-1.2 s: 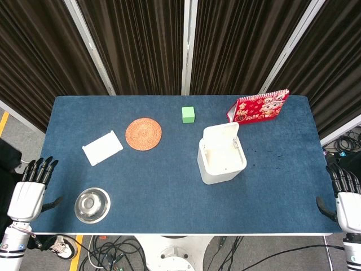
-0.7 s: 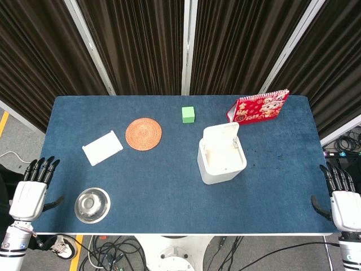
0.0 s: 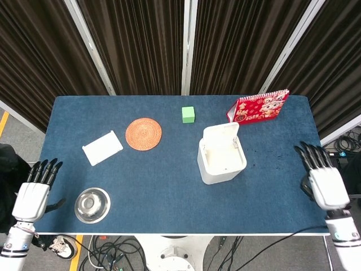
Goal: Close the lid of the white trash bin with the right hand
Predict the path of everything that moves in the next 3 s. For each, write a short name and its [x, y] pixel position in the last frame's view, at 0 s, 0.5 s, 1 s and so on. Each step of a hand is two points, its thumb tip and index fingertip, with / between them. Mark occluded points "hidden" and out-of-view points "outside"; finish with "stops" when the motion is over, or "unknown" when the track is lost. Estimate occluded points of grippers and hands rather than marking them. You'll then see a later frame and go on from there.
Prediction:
white trash bin lid: [221, 135] [221, 135] [221, 136] [221, 143] [221, 151] stops
right robot hand: [302, 182]/[295, 147] [253, 141]/[235, 110] [234, 139]/[215, 113] [235, 151]/[215, 127] [239, 165]/[219, 142] [243, 170]/[223, 146] [253, 166]/[233, 140]

